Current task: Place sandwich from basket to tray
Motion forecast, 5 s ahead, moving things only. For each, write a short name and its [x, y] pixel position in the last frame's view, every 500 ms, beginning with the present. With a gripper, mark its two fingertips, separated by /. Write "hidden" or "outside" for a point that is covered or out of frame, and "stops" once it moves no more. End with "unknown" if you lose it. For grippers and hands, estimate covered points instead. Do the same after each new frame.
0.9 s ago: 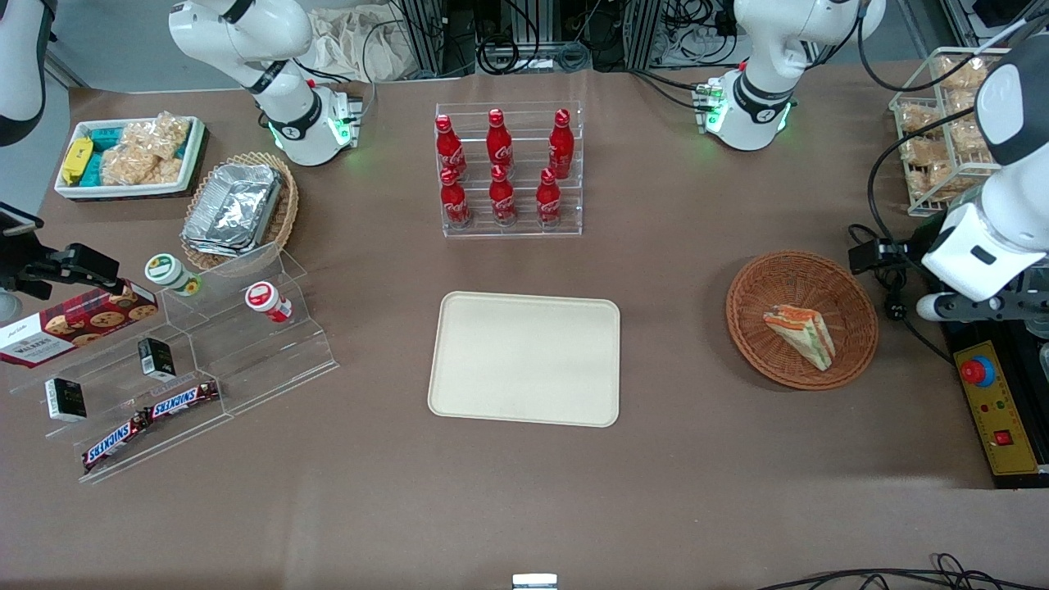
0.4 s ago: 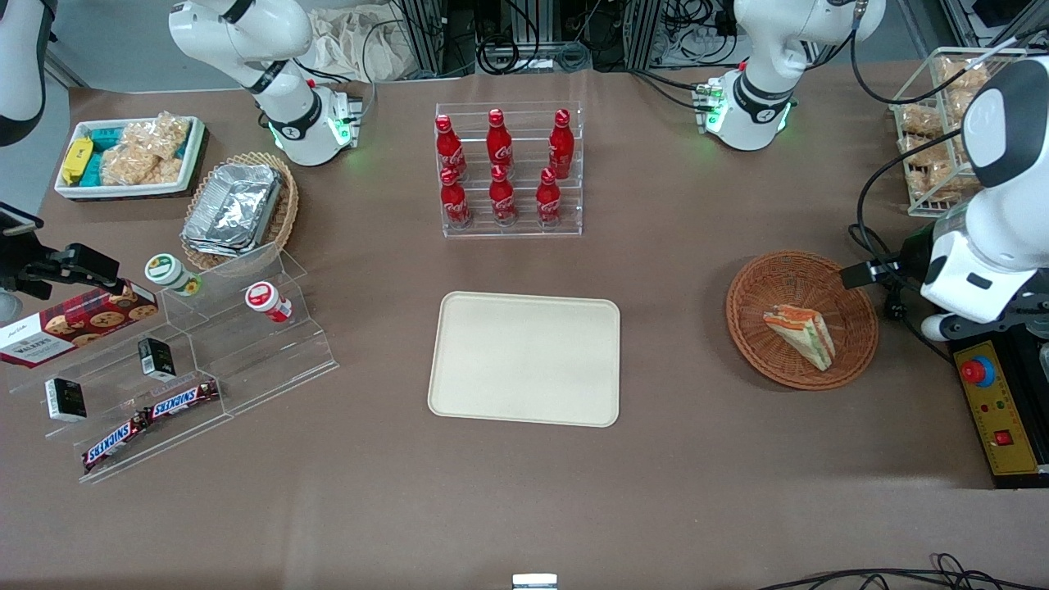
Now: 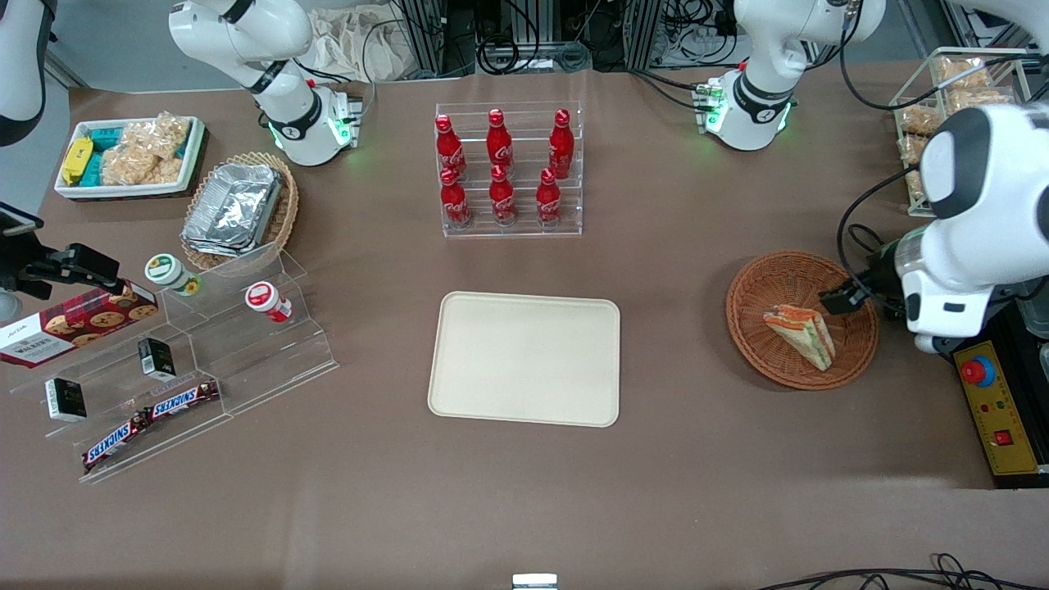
wrapped triangular sandwich: [803, 334] [803, 334] [803, 334] [803, 334] [803, 334] [804, 332] [829, 326] [806, 323] hidden hidden [579, 367]
gripper: [833, 305]/[875, 270] [813, 327]/[844, 291] [807, 335]/[833, 301] [810, 346]/[834, 313] [802, 344]/[824, 315] [807, 336]/[817, 324] [840, 325]/[849, 319] [745, 319]/[757, 318] [614, 332]/[625, 333] [585, 339]/[594, 340] [583, 349]/[591, 350]

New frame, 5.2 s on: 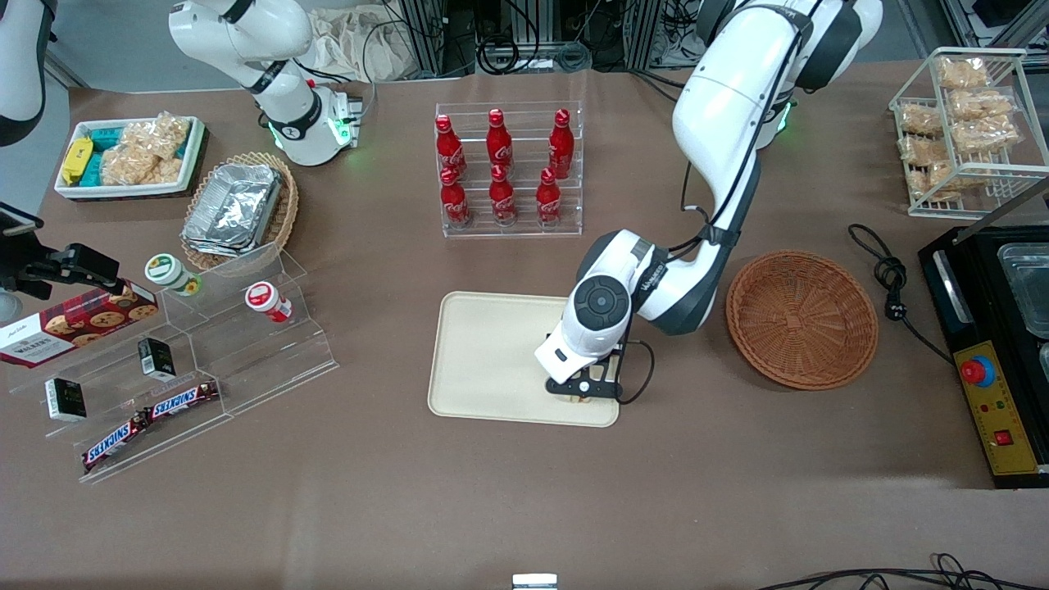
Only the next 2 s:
gripper: [572, 359]/[593, 360] [564, 359]/[609, 360] [608, 335]/[660, 329] [706, 291]/[761, 286] [821, 290]/[880, 283]

